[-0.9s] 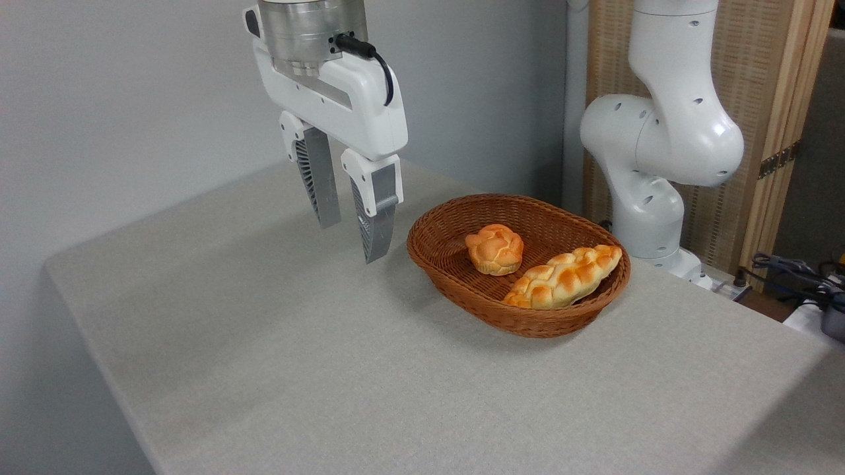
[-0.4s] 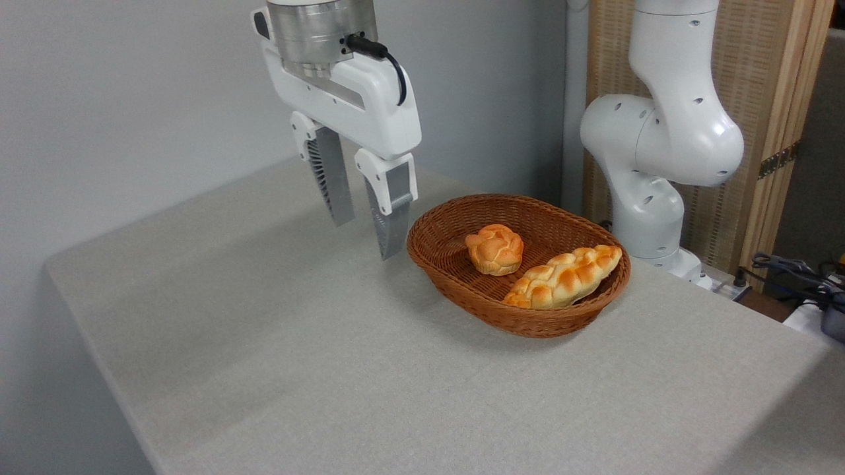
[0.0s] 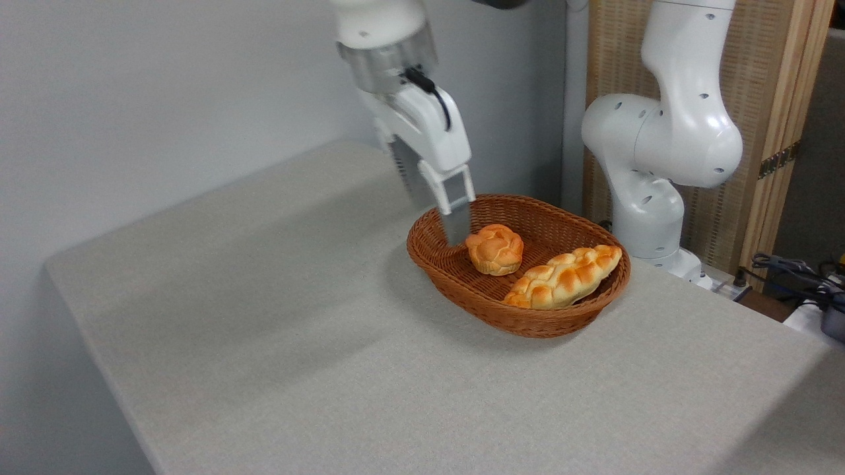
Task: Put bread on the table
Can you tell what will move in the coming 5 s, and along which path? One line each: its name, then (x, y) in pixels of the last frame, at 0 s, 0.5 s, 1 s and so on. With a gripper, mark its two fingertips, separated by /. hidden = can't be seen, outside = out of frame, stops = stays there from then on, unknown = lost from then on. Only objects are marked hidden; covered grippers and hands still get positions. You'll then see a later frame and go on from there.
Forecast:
round bread roll: (495, 249) (495, 249) (494, 249) (492, 248) (485, 244) (425, 216) (346, 303) (337, 318) (328, 323) stops
robot gripper: (458, 243)/(424, 206) (520, 243)/(499, 211) (506, 257)/(490, 227) (491, 270)/(482, 243) (483, 260)/(475, 236) (421, 231)/(416, 207) (339, 318)/(335, 293) (329, 334)/(326, 307) (318, 314)/(305, 280) (321, 292)/(297, 255) (344, 265)/(309, 233)

